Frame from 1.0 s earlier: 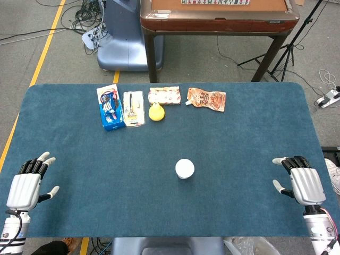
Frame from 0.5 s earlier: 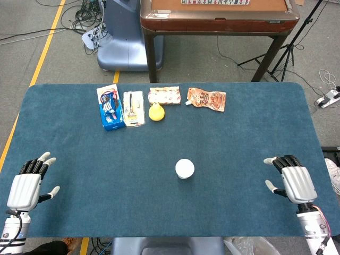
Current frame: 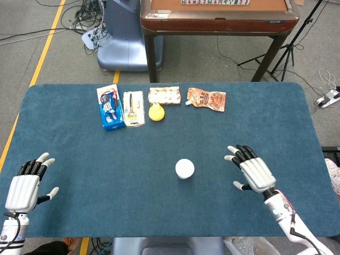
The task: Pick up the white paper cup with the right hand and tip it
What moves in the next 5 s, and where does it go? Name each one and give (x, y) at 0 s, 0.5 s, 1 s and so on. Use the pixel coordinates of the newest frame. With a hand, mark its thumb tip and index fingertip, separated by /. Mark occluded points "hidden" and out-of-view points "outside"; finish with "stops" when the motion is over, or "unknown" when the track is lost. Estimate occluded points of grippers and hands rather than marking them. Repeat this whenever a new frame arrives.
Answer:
white paper cup: (185, 169) (185, 169) (185, 169) (185, 169) (188, 168) (203, 159) (221, 151) (216, 153) stops
right robot hand: (234, 183)/(225, 158) (204, 181)/(189, 154) (192, 180)/(177, 155) (187, 178)/(174, 157) (190, 173)/(181, 159) (204, 161)/(197, 151) (221, 153)/(213, 144) (220, 156)/(206, 140) (223, 158)/(211, 134) (228, 160)/(219, 137) (225, 160)/(217, 142)

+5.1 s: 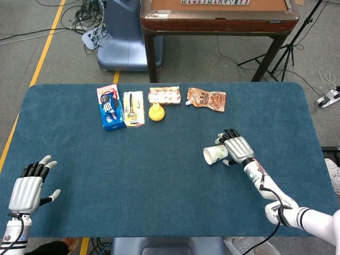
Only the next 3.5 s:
white paper cup: (215, 154) (215, 154) (213, 153) (219, 148) (226, 142) (226, 143) (223, 147) (223, 147)
right robot hand: (224, 160)/(216, 142) (223, 158)/(218, 144) (221, 156)/(216, 143) (225, 149)/(217, 137) (230, 142)/(221, 133) (229, 143)/(217, 133) (227, 149)/(210, 130) (232, 154)/(223, 130)

